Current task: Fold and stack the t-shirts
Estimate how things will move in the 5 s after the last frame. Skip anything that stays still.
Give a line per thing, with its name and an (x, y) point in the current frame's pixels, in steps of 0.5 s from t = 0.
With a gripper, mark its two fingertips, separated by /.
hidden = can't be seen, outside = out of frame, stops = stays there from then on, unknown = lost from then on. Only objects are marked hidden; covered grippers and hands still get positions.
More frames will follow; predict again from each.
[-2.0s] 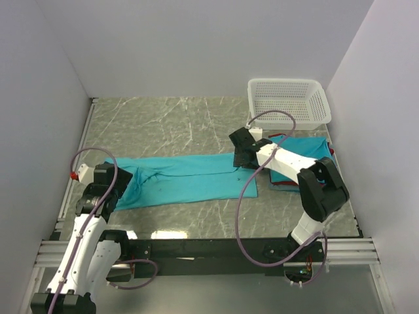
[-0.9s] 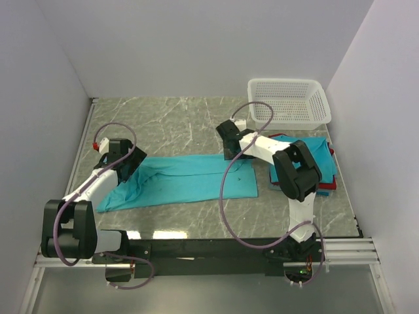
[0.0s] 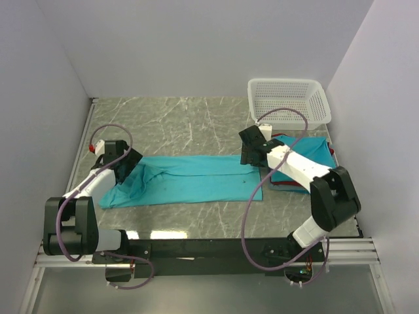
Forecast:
turquoise t-shirt: (182, 181) (182, 181) (182, 181) (182, 181) (182, 181) (182, 181) (182, 181) (182, 181) (182, 171) (189, 167) (189, 167)
robot's left gripper: (126, 174)/(139, 157) (126, 172)/(137, 155) (126, 172)/(135, 154) (126, 173)/(135, 155) (125, 174)/(134, 156) (124, 176)/(133, 158) (121, 175)/(131, 157) (132, 175)/(143, 157) (146, 144)/(156, 129) (192, 114)/(204, 106) (198, 109)/(211, 103)
robot's right gripper: (249, 161)/(268, 163) (180, 169)/(194, 164) (133, 162)/(144, 155) (140, 172)/(144, 168) (151, 177)/(151, 177) (162, 181)/(163, 180) (173, 177)/(187, 166) (217, 159)/(235, 159) (216, 174)/(233, 173) (191, 217)/(205, 208) (188, 220)/(204, 210)

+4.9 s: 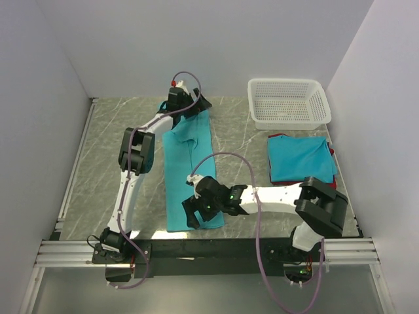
turquoise t-shirt: (189, 167) (190, 166) (190, 166) (190, 166) (190, 166) (190, 166) (190, 166) (190, 165) (189, 161) (187, 148) (187, 144)
robot's left gripper: (198, 112)/(211, 106) (185, 86)/(201, 82) (165, 193)/(183, 184) (159, 231)/(174, 219) (164, 228)/(171, 223) (168, 225)/(168, 225) (168, 225)/(168, 225) (168, 225)/(168, 225) (174, 212)/(174, 212) (176, 180)/(176, 180) (172, 159)/(172, 159)
robot's right gripper: (188, 224)/(202, 213) (202, 186)/(222, 182) (224, 182)/(242, 182) (221, 189)/(240, 189) (221, 192)/(237, 193) (221, 206)/(233, 206) (218, 225)/(226, 225) (221, 225)/(221, 225) (214, 205)/(214, 205) (210, 167)/(210, 167) (209, 151)/(209, 151)

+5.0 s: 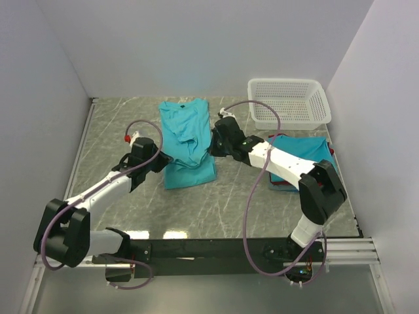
robot's left gripper: (171, 158)/(171, 158) (169, 149)/(169, 149) (170, 150)/(170, 150) (167, 151)/(167, 151) (157, 150)/(168, 139) (141, 147)/(156, 133) (142, 165)/(156, 152) (151, 181)/(165, 168) (161, 178)/(166, 174) (167, 174)/(167, 174) (166, 174)/(166, 174)
robot's right gripper: (209, 150)/(209, 150) (210, 144)/(210, 144) (210, 145)/(210, 145) (207, 143)/(208, 143) (201, 142)/(215, 144) (185, 161)/(200, 158) (169, 151)/(183, 149) (174, 145)/(189, 144) (199, 157)/(216, 157) (205, 169)/(218, 170) (210, 174)/(213, 175)

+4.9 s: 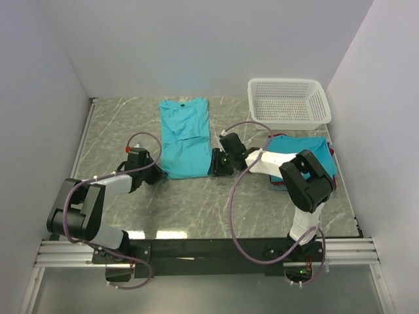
turquoise t-shirt: (186, 139) (187, 148) (191, 164) (194, 164) (193, 154) (193, 150) stops
robot's left gripper: (166, 174)/(166, 174) (164, 179)/(164, 179) (165, 206)/(165, 206) (163, 194)/(163, 194) (161, 155)/(161, 155) (161, 134)/(161, 134) (166, 126)/(166, 126) (171, 123)/(171, 123) (168, 126)/(181, 116) (167, 123)/(182, 113) (179, 156)/(191, 145)
robot's right gripper: (208, 174)/(215, 174) (211, 178)/(211, 178) (217, 211)/(217, 211) (218, 201)/(218, 201) (220, 163)/(220, 163) (217, 143)/(217, 143) (217, 137)/(217, 137) (219, 131)/(219, 131) (216, 127)/(228, 132) (199, 136)/(212, 139) (201, 161)/(213, 167)

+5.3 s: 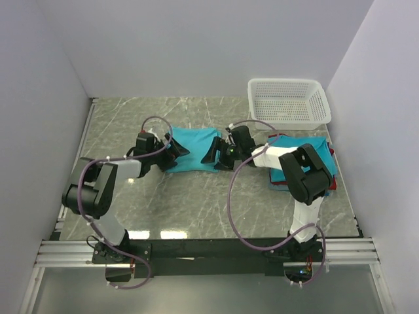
turquoise t-shirt: (194, 150) (198, 166) (199, 173) (199, 173) (207, 173) (222, 175) (240, 172) (262, 162) (274, 151) (277, 146) (285, 148)
robot's left gripper: (177, 163)/(189, 152) (176, 194)/(190, 183) (149, 173)/(164, 160) (142, 174)/(159, 161) (141, 175)/(157, 161) stops
robot's right gripper: (202, 162)/(215, 168) (213, 186)/(229, 188) (215, 166)/(234, 165) (212, 170)/(229, 168) (212, 171)/(218, 170) (224, 172)/(224, 172) (256, 161)/(256, 161) (270, 151)/(271, 150) (273, 140)/(273, 140) (280, 132)/(281, 132) (293, 130)/(293, 130)

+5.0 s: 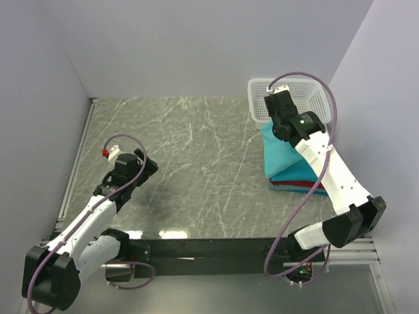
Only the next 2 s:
turquoise t-shirt: (285, 148) (293, 152) (296, 153) stops
robot's right gripper: (293, 130)/(293, 130) (307, 141)/(308, 141) (317, 142)/(318, 142) (312, 147)/(330, 147) (311, 138)/(331, 143)

